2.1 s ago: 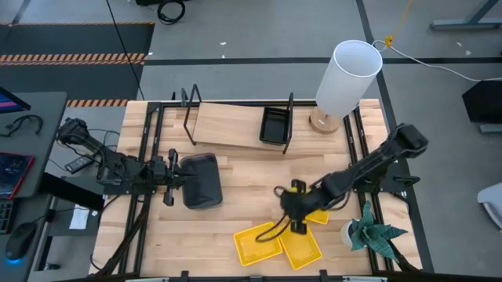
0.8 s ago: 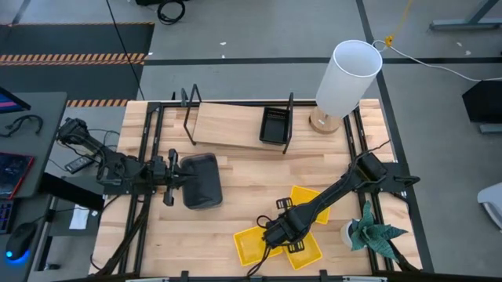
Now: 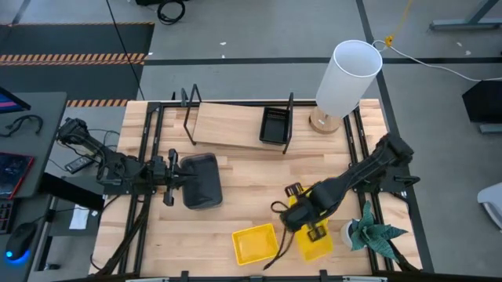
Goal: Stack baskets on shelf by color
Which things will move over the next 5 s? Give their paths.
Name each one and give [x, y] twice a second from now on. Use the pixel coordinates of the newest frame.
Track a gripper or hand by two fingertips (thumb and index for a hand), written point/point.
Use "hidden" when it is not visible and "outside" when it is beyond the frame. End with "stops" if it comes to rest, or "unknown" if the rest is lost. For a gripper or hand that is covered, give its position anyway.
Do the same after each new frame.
yellow basket: [256, 244] [256, 244] [256, 244] [256, 244] [256, 244] [256, 244] [256, 244] [256, 244] [256, 244] [255, 244] [254, 228]
yellow basket: [313, 237] [318, 203] [313, 213] [304, 213] [287, 208] stops
yellow basket: [309, 204] [309, 205] [309, 211] [303, 213] [287, 209] stops
robot's right gripper: [298, 217]/[298, 217] [300, 190]/[300, 190] [294, 206]/[293, 205] [284, 209]/[280, 206] [265, 199]/[262, 195] [247, 224]/[246, 218] [246, 226]/[246, 220] [248, 234]/[248, 224] [254, 232]/[253, 223] [256, 229]/[256, 228] [256, 218]/[256, 218]

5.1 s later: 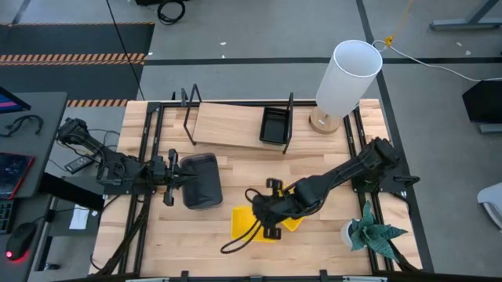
yellow basket: [254, 224] [277, 206] [284, 204] [285, 206] [284, 207] [283, 208] [282, 209] [282, 209] [282, 209] [279, 207] [274, 205]
yellow basket: [285, 207] [285, 207] [285, 207] [285, 208] [284, 209] [283, 209] [282, 210] [282, 210] [282, 210] [279, 208] [274, 205]
yellow basket: [285, 208] [285, 208] [285, 208] [285, 209] [284, 209] [283, 210] [282, 210] [282, 210] [282, 210] [279, 208] [274, 206]
robot's right gripper: [259, 212]/[259, 212] [285, 196]/[285, 195] [295, 195]/[295, 194] [295, 198]/[295, 198] [292, 201]/[292, 201] [293, 204]/[296, 199] [292, 229]/[290, 223] [302, 231]/[297, 223] [301, 222]/[295, 217] [296, 217]/[296, 217] [295, 217]/[295, 217]

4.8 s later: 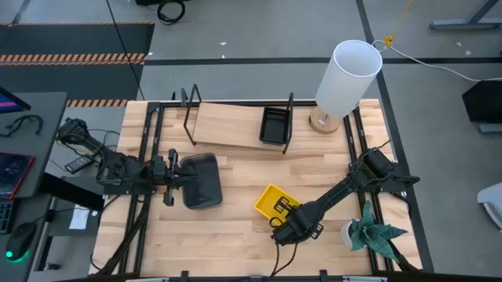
yellow basket: [278, 206] [269, 203] [258, 192] [247, 157] [240, 120] [240, 110] [243, 114] [244, 117] [244, 120] stops
yellow basket: [278, 207] [269, 203] [258, 193] [247, 158] [240, 121] [240, 112] [243, 115] [244, 118] [244, 121] stops
yellow basket: [278, 207] [269, 204] [258, 194] [247, 159] [240, 122] [240, 112] [243, 116] [244, 119] [244, 121] stops
robot's right gripper: [295, 217]/[295, 217] [291, 217]/[290, 217] [279, 211]/[279, 211] [257, 177]/[257, 177] [240, 144]/[240, 144] [235, 131]/[235, 131] [242, 136]/[242, 136] [243, 139]/[244, 136] [240, 134]/[242, 130] [248, 110]/[249, 107] [256, 115]/[257, 112]

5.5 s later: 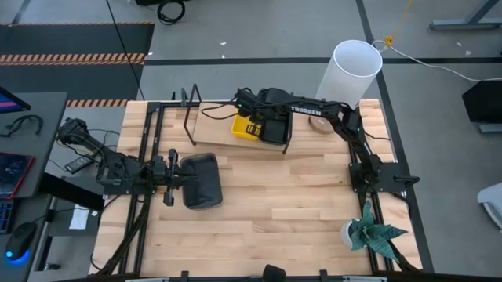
robot's left gripper: [197, 175]/[197, 176] [197, 175]/[197, 177] [197, 175]/[197, 177] [197, 174]/[197, 176] [197, 174]/[197, 175] [198, 175]/[198, 176] [198, 176]/[198, 177] [196, 176]/[196, 177] [196, 182]/[196, 182] [201, 194]/[201, 194] [206, 199]/[207, 206]
robot's right gripper: [256, 117]/[257, 113] [241, 132]/[242, 128] [246, 148]/[247, 144] [263, 164]/[264, 160] [287, 165]/[287, 161] [304, 165]/[304, 162] [314, 165]/[314, 161] stops

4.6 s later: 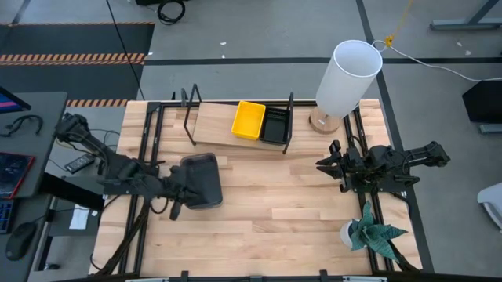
stack of gray baskets: [201, 181] [201, 181] [201, 181] [200, 181] [200, 179] [205, 166] [207, 140] [209, 118] stops
robot's left gripper: [204, 196]/[204, 197] [207, 201]/[208, 210] [206, 197]/[210, 210] [206, 202]/[207, 210] [205, 206]/[205, 207] [207, 195]/[207, 196] [207, 169]/[207, 170] [211, 143]/[212, 143] [211, 138]/[211, 140] [207, 133]/[208, 142] [218, 126]/[220, 134]

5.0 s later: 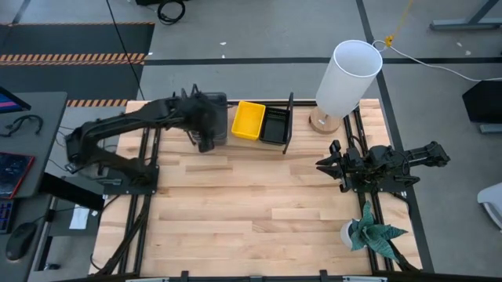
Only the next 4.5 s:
human hand: outside outside outside outside outside outside outside [0, 268]/[3, 251] [0, 261]/[8, 244] [1, 249]/[15, 232]
robot's left gripper: [218, 126]/[220, 134] [218, 129]/[220, 135] [218, 146]/[218, 153] [205, 158]/[204, 165] [191, 168]/[189, 174] [188, 178]/[185, 184] stops

